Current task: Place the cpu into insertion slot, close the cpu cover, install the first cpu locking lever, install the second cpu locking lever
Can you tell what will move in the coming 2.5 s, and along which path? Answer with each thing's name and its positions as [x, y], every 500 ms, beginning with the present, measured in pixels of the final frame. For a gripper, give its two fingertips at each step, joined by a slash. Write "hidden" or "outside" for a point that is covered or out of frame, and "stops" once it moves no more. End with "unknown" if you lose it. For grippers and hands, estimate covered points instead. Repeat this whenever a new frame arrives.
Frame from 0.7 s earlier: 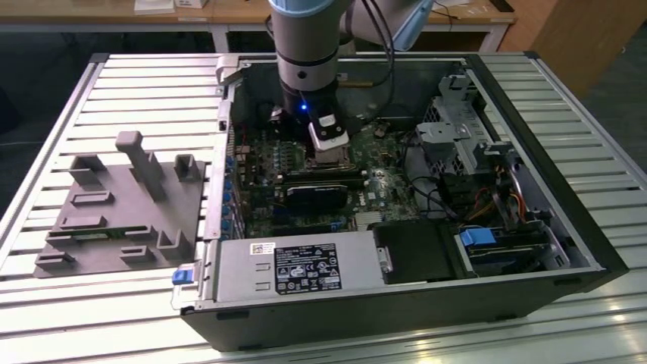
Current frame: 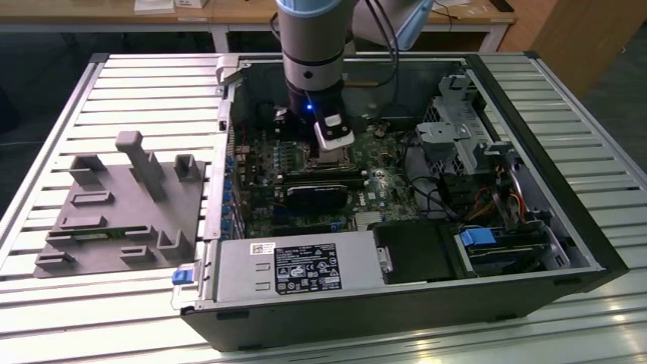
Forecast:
gripper: [317, 153]/[317, 153] [328, 153]/[328, 152] [333, 152]/[333, 152] [332, 150]/[332, 150] [333, 146]/[333, 146] [333, 143]/[333, 143]

